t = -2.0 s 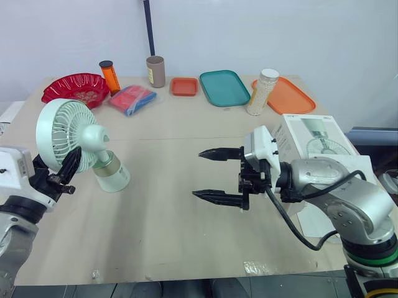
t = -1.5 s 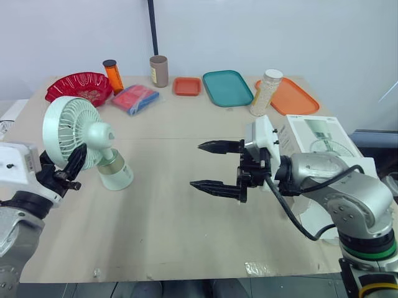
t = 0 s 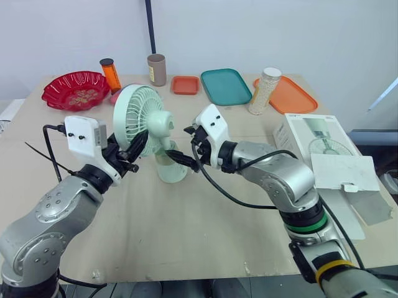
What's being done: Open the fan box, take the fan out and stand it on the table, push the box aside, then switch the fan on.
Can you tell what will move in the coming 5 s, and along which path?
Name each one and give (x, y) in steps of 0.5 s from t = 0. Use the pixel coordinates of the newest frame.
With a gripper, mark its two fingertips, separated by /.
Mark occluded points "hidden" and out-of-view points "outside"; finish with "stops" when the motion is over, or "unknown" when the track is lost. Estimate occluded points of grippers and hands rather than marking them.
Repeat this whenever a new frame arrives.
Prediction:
left gripper: (147, 130)/(128, 125) (152, 129)/(133, 124) (152, 130)/(133, 124) (153, 131)/(134, 125) (152, 130)/(133, 125) (152, 130)/(133, 125) (152, 130)/(133, 125) (152, 129)/(133, 124) (152, 128)/(133, 123) (155, 126)/(130, 120) (149, 129)/(116, 120)
right gripper: (165, 151)/(183, 129) (160, 149)/(174, 133) (162, 145)/(170, 136) (165, 143)/(168, 137) (164, 143)/(168, 137) (164, 143)/(168, 137) (164, 143)/(168, 137) (164, 142)/(168, 136) (164, 142)/(168, 136) (164, 144)/(168, 138) (163, 145)/(167, 139)

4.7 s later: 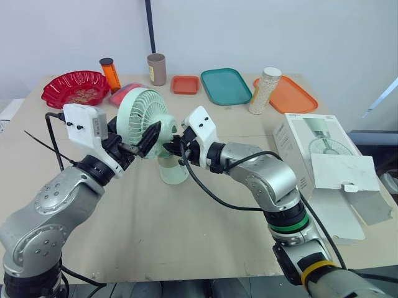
mint green desk fan: (155, 133) (154, 134) (154, 134) (155, 137) (160, 151) (171, 167) (171, 176) (173, 181) (173, 180) stops
left gripper: (160, 121)/(126, 112) (142, 135)/(109, 124) (121, 151)/(90, 139) (105, 176)/(77, 159) (140, 191)/(125, 164) (150, 218)/(144, 186) (156, 217)/(151, 185) (162, 215)/(157, 184) (166, 207)/(163, 188) (170, 200)/(170, 196) (176, 199)/(176, 195)
right gripper: (163, 145)/(167, 138) (163, 146)/(167, 139) (162, 146)/(167, 139) (164, 150)/(169, 142) (172, 165)/(176, 156) (182, 180)/(185, 170) (182, 187)/(185, 177) stops

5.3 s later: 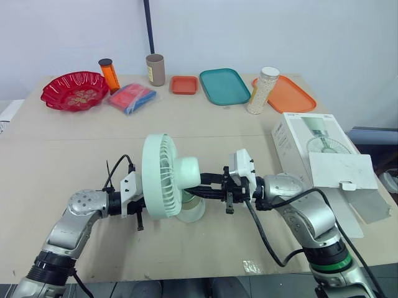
mint green desk fan: (172, 178) (172, 177) (172, 177) (172, 177) (172, 176) (173, 177) (173, 177) (173, 178) (173, 178) (173, 170) (180, 148)
left gripper: (177, 198)/(176, 194) (176, 198)/(175, 194) (175, 198)/(175, 194) (175, 198)/(174, 194) (176, 199)/(175, 195) (177, 199)/(176, 196) (177, 199)/(177, 196) (178, 200)/(177, 196) (178, 201)/(177, 197) (169, 191)/(168, 188) (151, 194)/(150, 191)
right gripper: (182, 189)/(185, 178) (182, 189)/(185, 178) (183, 189)/(185, 178) (183, 189)/(185, 178) (183, 188)/(185, 178) (183, 188)/(186, 178) (184, 189)/(186, 179) (184, 189)/(187, 179) (184, 190)/(187, 180) (184, 183)/(187, 173) (190, 162)/(194, 154)

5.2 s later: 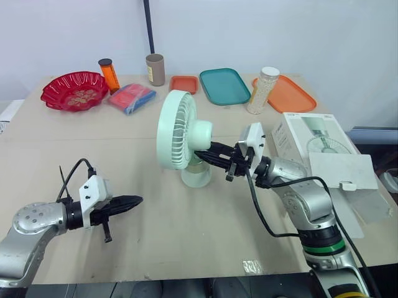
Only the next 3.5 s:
mint green desk fan: (185, 137) (184, 141) (184, 142) (189, 140) (193, 138) stops
left gripper: (143, 200)/(142, 197) (141, 205)/(141, 203) (142, 203)/(141, 200) (143, 202)/(143, 200) (146, 202)/(145, 200) (153, 203)/(146, 187) (152, 208)/(141, 183) (141, 218)/(130, 191)
right gripper: (194, 152)/(198, 145) (192, 154)/(196, 147) (192, 155)/(195, 148) (189, 166)/(199, 147) (197, 174)/(209, 149) (215, 180)/(230, 155) (233, 200)/(254, 176) (249, 218)/(271, 192)

